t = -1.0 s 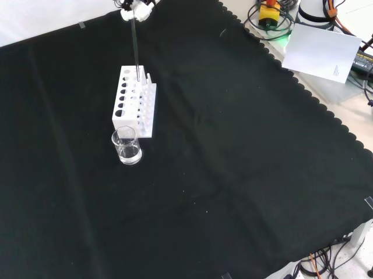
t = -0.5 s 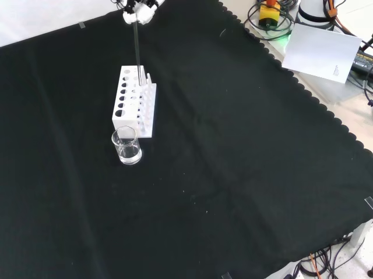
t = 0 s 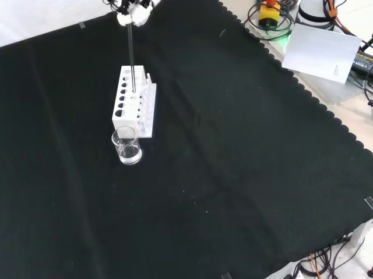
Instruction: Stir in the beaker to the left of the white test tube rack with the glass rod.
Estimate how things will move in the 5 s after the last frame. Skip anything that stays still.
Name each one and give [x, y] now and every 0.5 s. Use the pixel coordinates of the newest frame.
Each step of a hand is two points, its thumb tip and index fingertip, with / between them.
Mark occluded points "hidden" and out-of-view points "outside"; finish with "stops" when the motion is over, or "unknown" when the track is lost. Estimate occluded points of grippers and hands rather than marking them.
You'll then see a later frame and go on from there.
glass rod: [131, 51] [131, 65] [128, 89] [118, 99] [117, 98] [115, 105] [116, 112] [119, 119] [124, 122] [121, 126] [109, 121]
five-fingered robot hand: [135, 19]/[124, 19] [136, 32]/[125, 33] [131, 55]/[120, 58] [119, 65]/[108, 69] [116, 66]/[105, 70] [114, 73]/[103, 77] [114, 82]/[104, 87] [116, 92]/[106, 96] [121, 96]/[111, 101] [119, 100]/[110, 105] [106, 95]/[96, 99]

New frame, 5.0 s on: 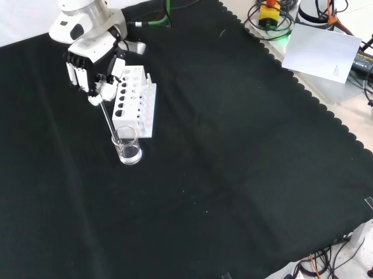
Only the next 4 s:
glass rod: [109, 121] [118, 115] [124, 118] [118, 126] [114, 117] [127, 118] [125, 117] [123, 115] [121, 115]
five-fingered robot hand: [106, 95]/[96, 99] [116, 88]/[106, 92] [123, 91]/[114, 96] [115, 99]/[105, 104] [112, 91]/[102, 95] [126, 92]/[117, 96] [124, 90]/[114, 94] [122, 89]/[112, 93] [120, 88]/[110, 92]

